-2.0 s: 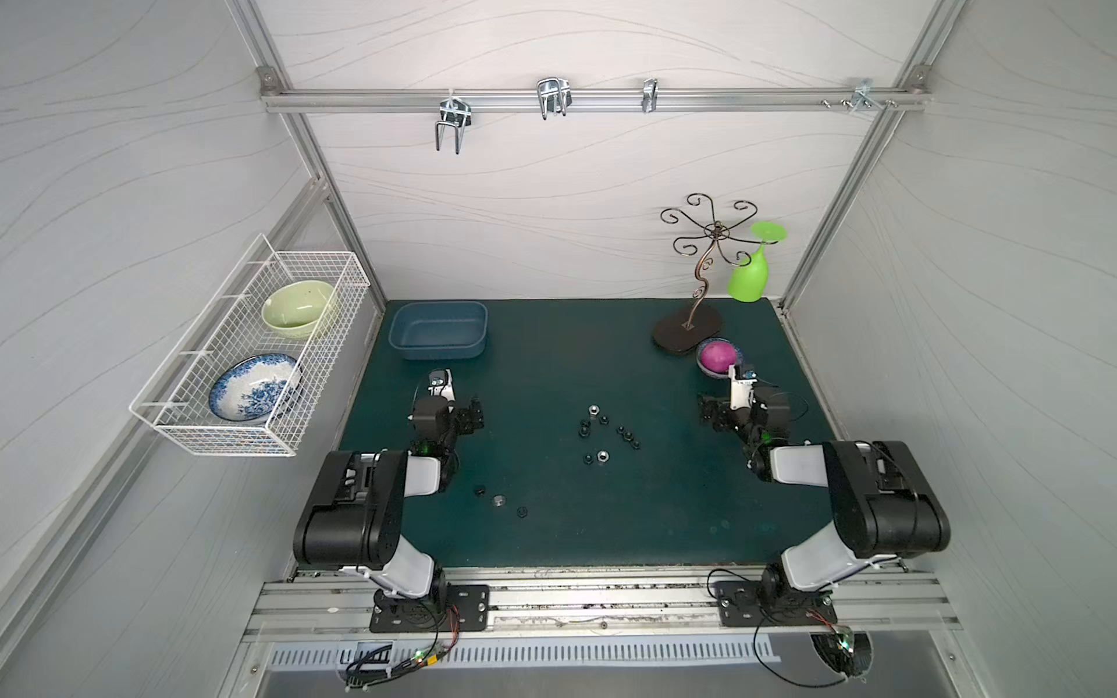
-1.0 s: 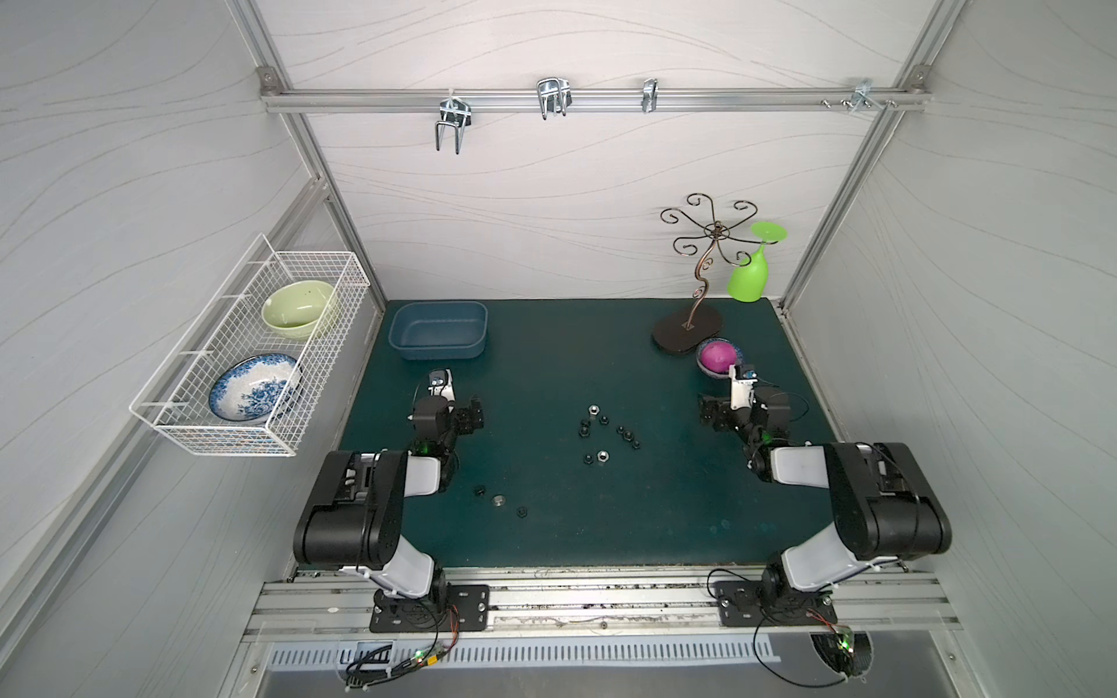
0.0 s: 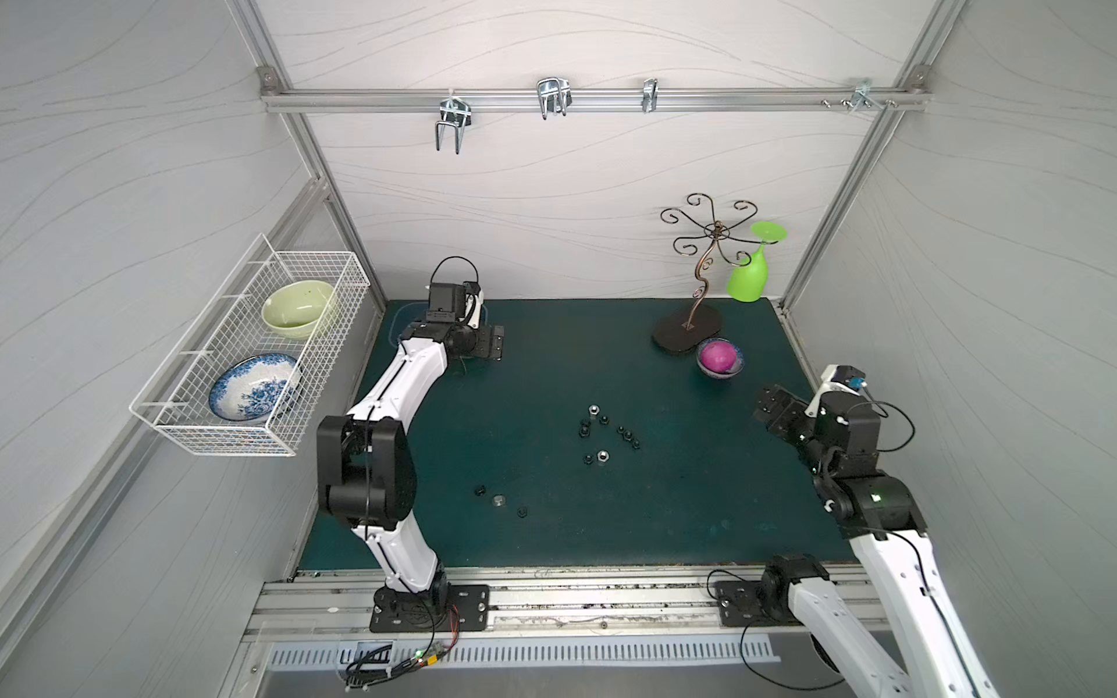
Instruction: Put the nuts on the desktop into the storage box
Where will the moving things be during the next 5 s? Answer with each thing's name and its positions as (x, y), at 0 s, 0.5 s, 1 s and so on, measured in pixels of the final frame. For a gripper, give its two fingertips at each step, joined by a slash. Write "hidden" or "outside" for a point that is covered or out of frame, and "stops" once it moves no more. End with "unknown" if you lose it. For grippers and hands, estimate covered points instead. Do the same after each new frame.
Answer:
blue plastic storage box: (438, 330) (438, 330) (438, 330) (479, 353) (534, 376) (550, 379) (552, 379) (552, 379) (550, 379) (542, 390) (537, 399)
left gripper: (499, 358)/(501, 330) (503, 349)/(503, 332) (508, 344)/(508, 333) (550, 364)/(550, 355) (609, 385)/(609, 376) (599, 374)/(603, 359) (531, 408)/(538, 387) (492, 435)/(496, 414) (490, 441)/(494, 421) stops
right gripper: (759, 419)/(766, 387) (714, 436)/(712, 407) (712, 438)/(710, 408) (711, 439)/(709, 410) (708, 443)/(707, 411) (677, 440)/(675, 409) (618, 415)/(613, 387) (593, 394)/(590, 373) (592, 391)/(586, 377) stops

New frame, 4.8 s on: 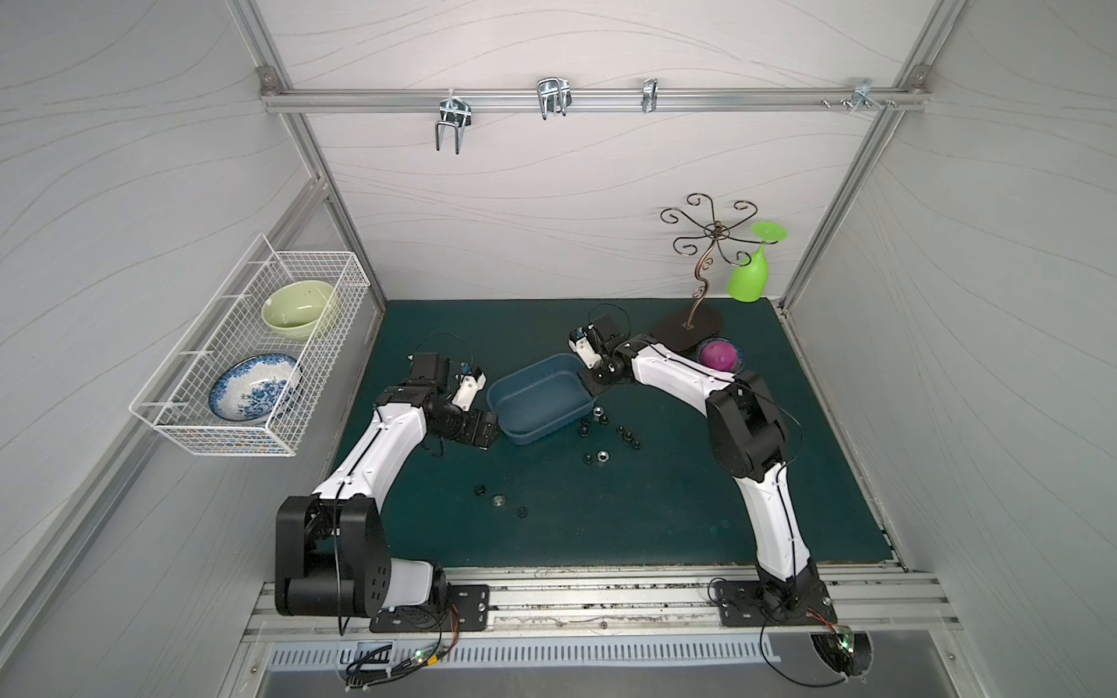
black hex nut: (480, 490) (480, 490) (480, 490) (480, 490) (480, 490) (480, 490) (480, 490) (480, 490) (482, 487) (497, 467) (514, 445)
left gripper: (492, 443)/(497, 424) (497, 445)/(504, 427) (493, 455)/(502, 438) (489, 466)/(500, 450) (484, 479)/(496, 463) (479, 494)/(491, 478) (473, 509)/(486, 493) (476, 500)/(484, 489) (480, 493)/(485, 484) (496, 472)/(500, 463) (512, 450)/(516, 441)
right gripper: (590, 389)/(585, 379) (583, 391)/(576, 379) (581, 428)/(578, 396) (579, 468)/(580, 415) (578, 498)/(577, 435) (578, 518)/(570, 455) (578, 538)/(562, 475) (576, 539)/(560, 476) (576, 539)/(560, 476) (568, 524)/(553, 474) (559, 508)/(546, 472)

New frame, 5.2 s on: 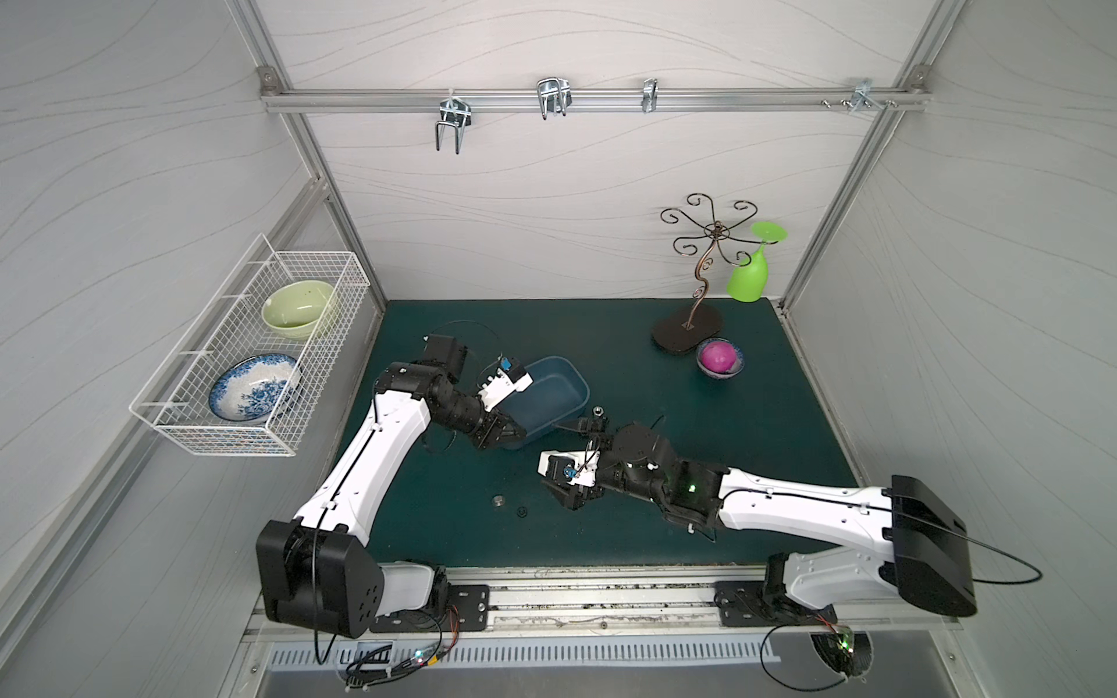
left gripper: (520, 440)/(524, 431) (526, 441)/(528, 433) (529, 442)/(531, 435) (528, 446)/(531, 435) (527, 454)/(535, 437) (527, 464)/(544, 448) (507, 448)/(524, 432) (495, 441)/(509, 424) stops
right gripper: (555, 501)/(543, 471) (545, 477)/(540, 444) (534, 456)/(533, 431) (528, 446)/(528, 436) (534, 440)/(534, 431) (550, 427)/(550, 419) (544, 405)/(546, 397) (542, 396)/(544, 387) (541, 393)/(544, 385) stops

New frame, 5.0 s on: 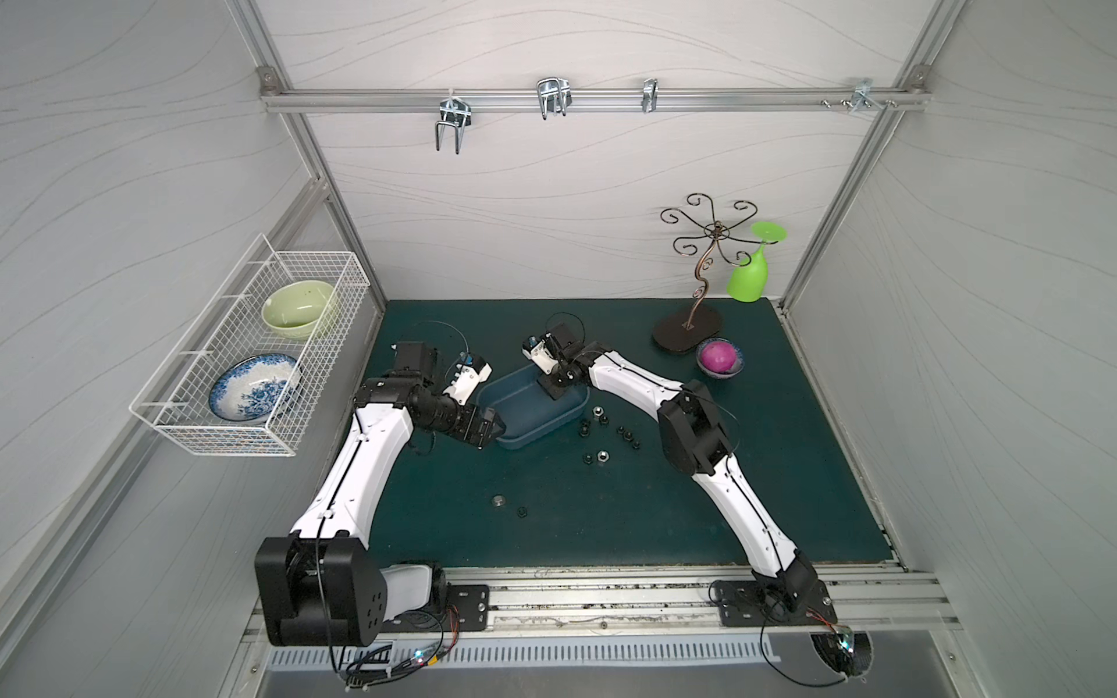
silver hex nut: (497, 501) (497, 501) (497, 501) (497, 501) (497, 501) (497, 501) (497, 501) (498, 500) (499, 496) (503, 484) (520, 437)
left gripper: (490, 443)/(504, 424) (489, 447)/(503, 428) (491, 450)/(505, 431) (491, 456)/(506, 438) (487, 468)/(503, 451) (482, 487)/(497, 474) (485, 510)/(501, 499) (491, 511)/(503, 499) (494, 504)/(503, 494) (499, 490)/(506, 481) (517, 442)/(522, 434)
right gripper: (541, 386)/(545, 379) (543, 387)/(543, 377) (555, 389)/(539, 374) (566, 378)/(545, 361) (585, 407)/(570, 376) (586, 473)/(582, 403) (604, 531)/(580, 464) (604, 531)/(583, 463) (603, 527)/(583, 459) (600, 515)/(585, 447) (589, 471)/(598, 403)

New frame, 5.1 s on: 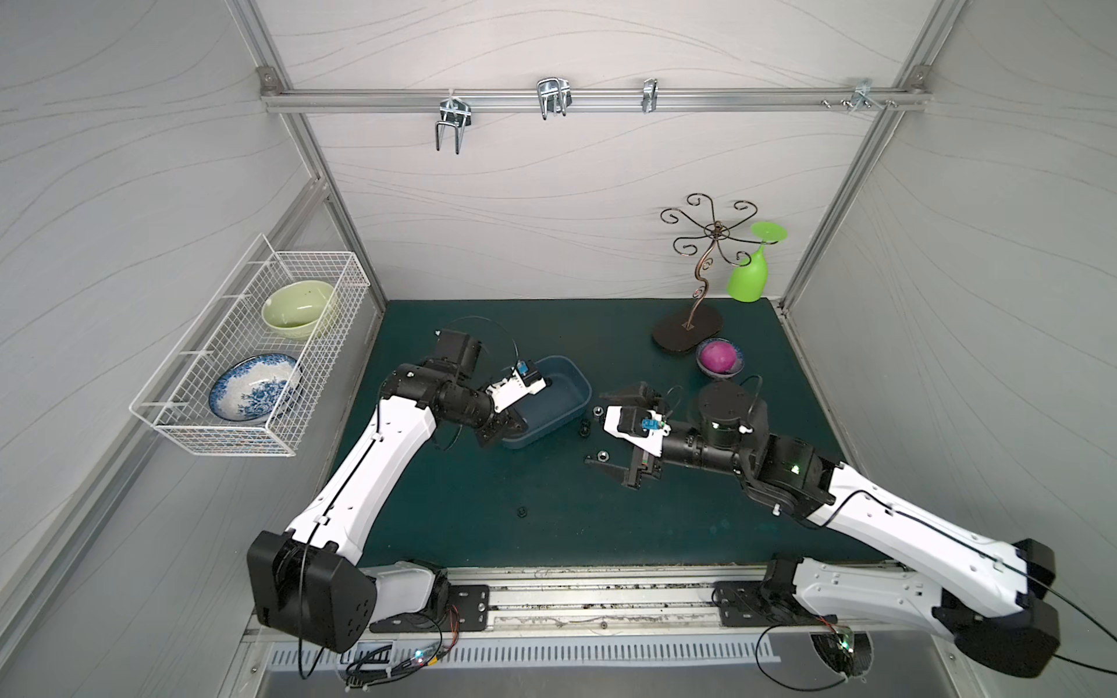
silver hex nut: (524, 428) (557, 407) (562, 405) hidden hidden hidden hidden hidden hidden hidden hidden
left gripper: (520, 433)/(525, 424) (557, 412)/(558, 401) (562, 410)/(564, 400) (559, 414)/(561, 405) (558, 420)/(559, 412) (554, 427)/(558, 411) (542, 434)/(553, 408) (509, 445)/(523, 421) (485, 457)/(499, 436) stops
right gripper: (586, 462)/(600, 394) (578, 480)/(586, 410) (558, 435)/(572, 382) (554, 423)/(561, 397) (551, 421)/(552, 412) (550, 424)/(552, 415) (554, 418)/(555, 410) (550, 405)/(552, 397) (547, 396)/(548, 387) stops

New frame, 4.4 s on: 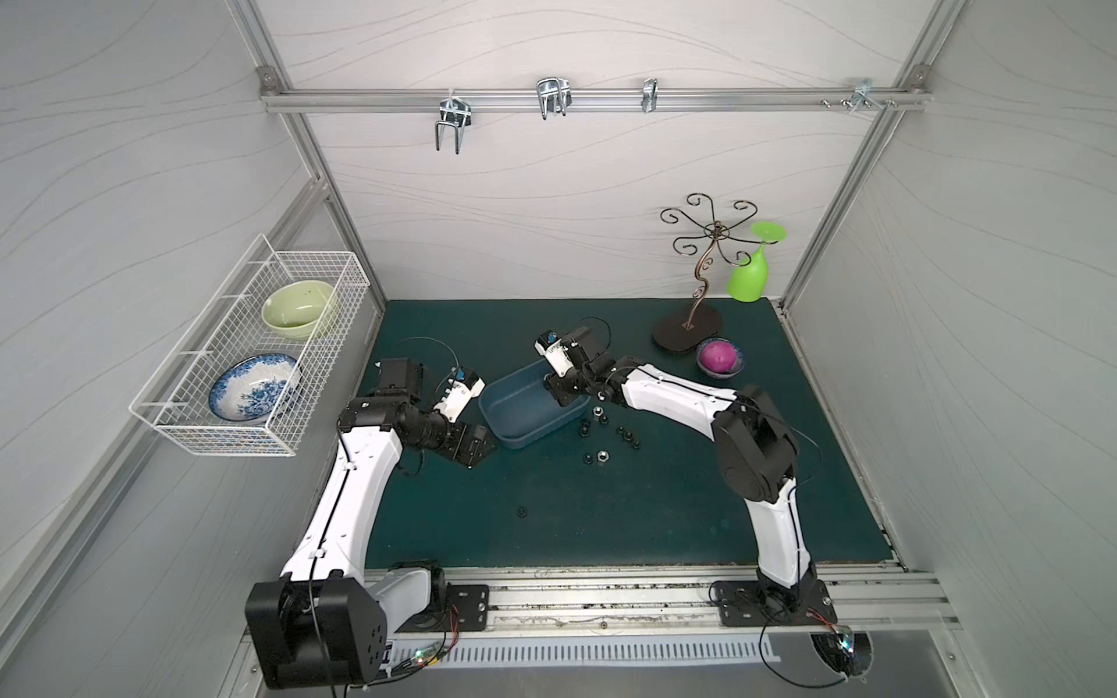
left gripper: (482, 462)/(496, 443) (482, 462)/(496, 443) (483, 462)/(497, 443) (483, 463)/(498, 443) (483, 464)/(499, 445) (485, 467)/(502, 448) (486, 472)/(505, 455) (494, 485)/(513, 469) (504, 503)/(525, 490) (515, 511)/(536, 501) (513, 525)/(534, 515)
right gripper: (552, 393)/(552, 384) (553, 393)/(552, 385) (554, 394)/(553, 385) (555, 395)/(552, 386) (556, 400)/(546, 387) (558, 401)/(544, 384) (572, 391)/(558, 369) (598, 404)/(578, 378) (585, 452)/(593, 387) (616, 525)/(590, 462) (614, 557)/(599, 501)

